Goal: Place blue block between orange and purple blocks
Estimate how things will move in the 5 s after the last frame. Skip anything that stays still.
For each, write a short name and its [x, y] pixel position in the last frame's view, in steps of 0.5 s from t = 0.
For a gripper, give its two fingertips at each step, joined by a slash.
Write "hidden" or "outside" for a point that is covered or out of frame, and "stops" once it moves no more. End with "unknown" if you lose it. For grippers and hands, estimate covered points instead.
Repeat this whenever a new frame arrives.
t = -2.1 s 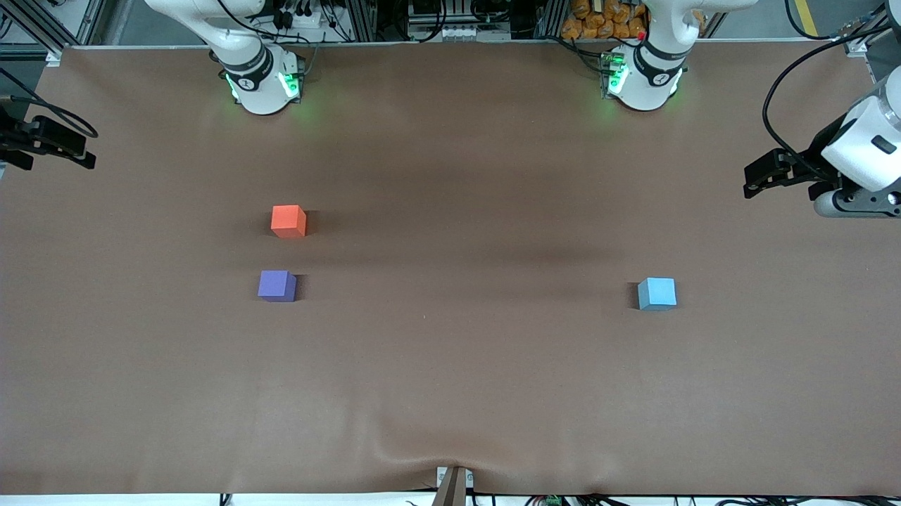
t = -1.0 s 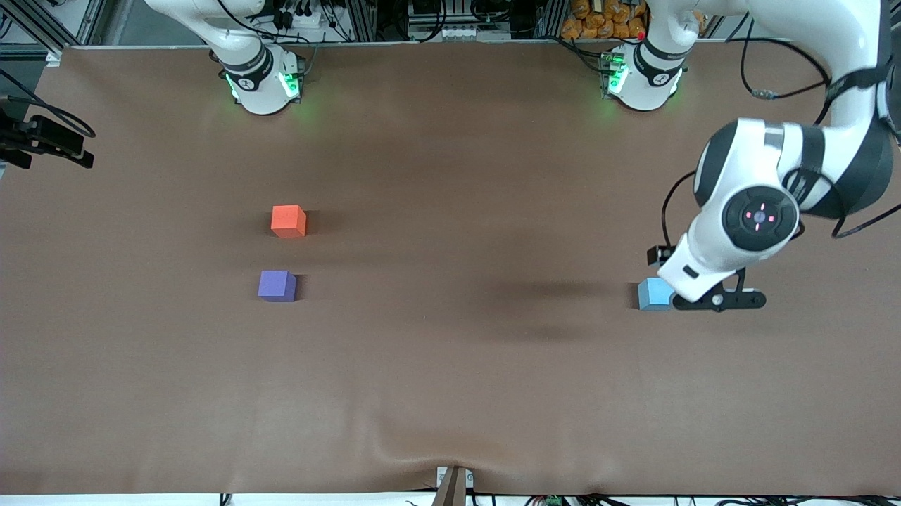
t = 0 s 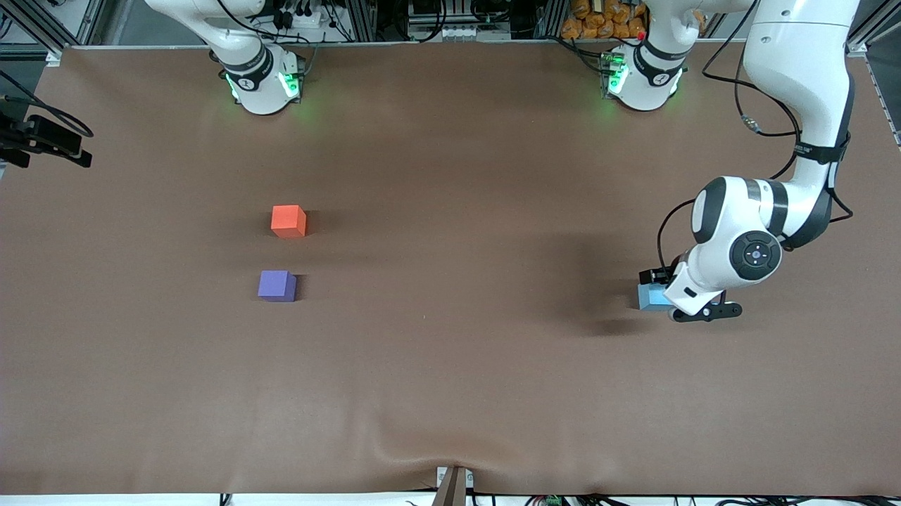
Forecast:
light blue block: [656, 294] [656, 294] [656, 294] [652, 295] [643, 296] [634, 298] hidden [452, 235] [445, 239] stops
robot's left gripper: [648, 280]/[688, 275] [645, 291]/[682, 287] [638, 290]/[675, 286] [634, 295]/[671, 292] [633, 295]/[669, 292] [626, 300]/[649, 299] [537, 263]/[560, 263] [448, 227]/[470, 225] [433, 235]/[456, 233] [433, 237]/[475, 232] [588, 261]/[638, 259]
robot's right gripper: [31, 162]/[89, 162] [31, 162]/[88, 162] [31, 162]/[88, 162] [30, 162]/[88, 162] [30, 162]/[88, 162] [30, 162]/[88, 162] [30, 162]/[88, 162] [30, 163]/[88, 163] [41, 173]/[97, 173] [65, 192]/[118, 190] [150, 210]/[199, 200]

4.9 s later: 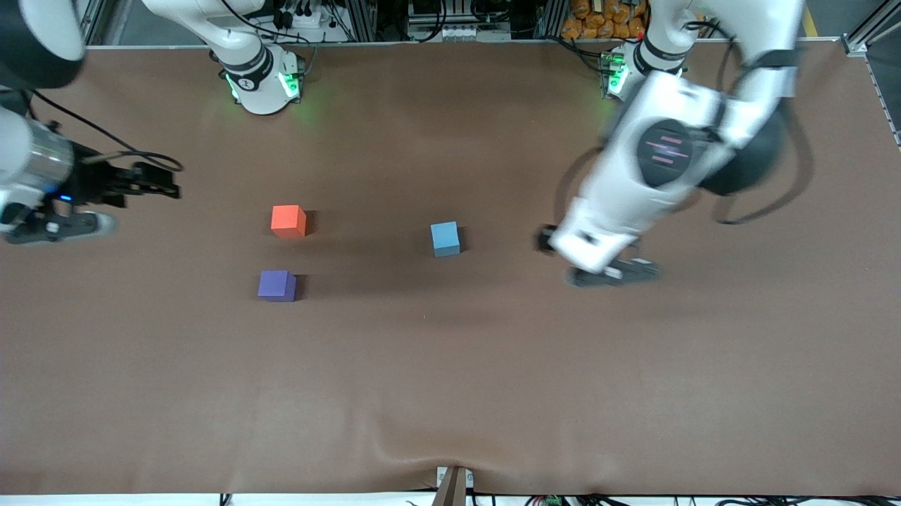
light blue block: [445, 239] [445, 239] [445, 239] [445, 239] [445, 239] [445, 239] [445, 239] [445, 239] [445, 239] [445, 239] [415, 241]
robot's left gripper: [547, 250]/[596, 246] [671, 269]/[719, 271] [684, 232]/[736, 237] [729, 184]/[787, 188] [751, 176]/[810, 177] [742, 173]/[801, 174] [736, 164]/[796, 166] [732, 160]/[793, 165] [742, 157]/[805, 162] stops
robot's right gripper: [127, 202]/[177, 193] [227, 235]/[274, 219] [321, 246]/[365, 233] [391, 256]/[430, 247] [416, 248]/[454, 239] [419, 250]/[456, 242] [421, 243]/[457, 237] [423, 239]/[459, 234] [428, 236]/[462, 231] [438, 237]/[459, 234] [410, 234]/[433, 234]

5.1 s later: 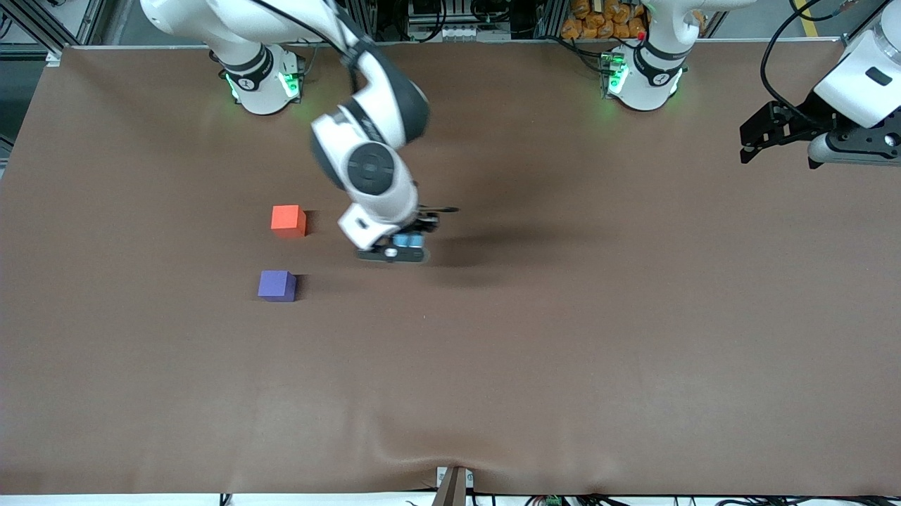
light blue block: [408, 242] [328, 243] [277, 247] [279, 244] [274, 246] [270, 247] [274, 248] [278, 249] stops
robot's right gripper: [394, 229]/[417, 230] [309, 228]/[333, 231] [267, 235]/[289, 237] [267, 234]/[288, 233] [262, 237]/[283, 236] [256, 238]/[276, 236] [262, 239]/[281, 238] [267, 240]/[287, 239] stops

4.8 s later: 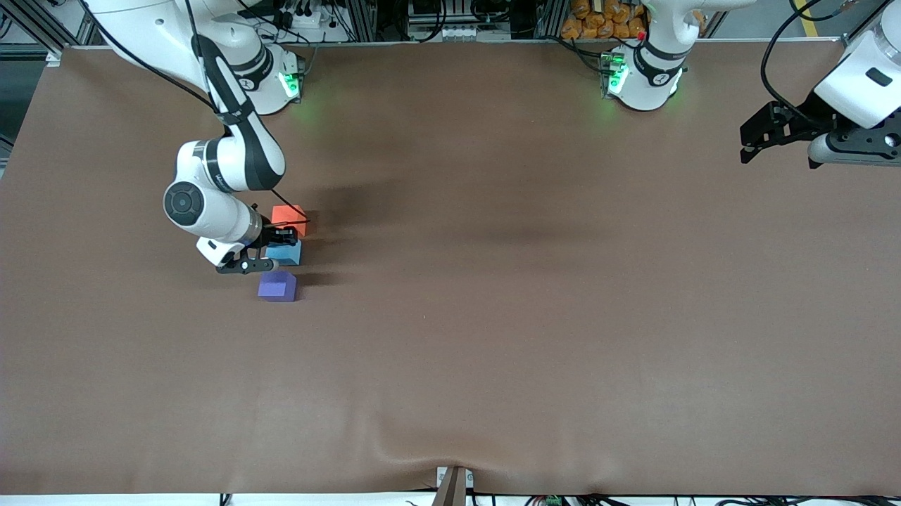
robot's right gripper: [272, 243]/[292, 242] [275, 244]/[294, 243] [272, 245]/[291, 243] [270, 244]/[298, 242] [267, 242]/[301, 239] [246, 244]/[283, 239] [149, 256]/[194, 250] [40, 229]/[93, 227] outside/[46, 199] outside/[44, 167] outside/[46, 162]

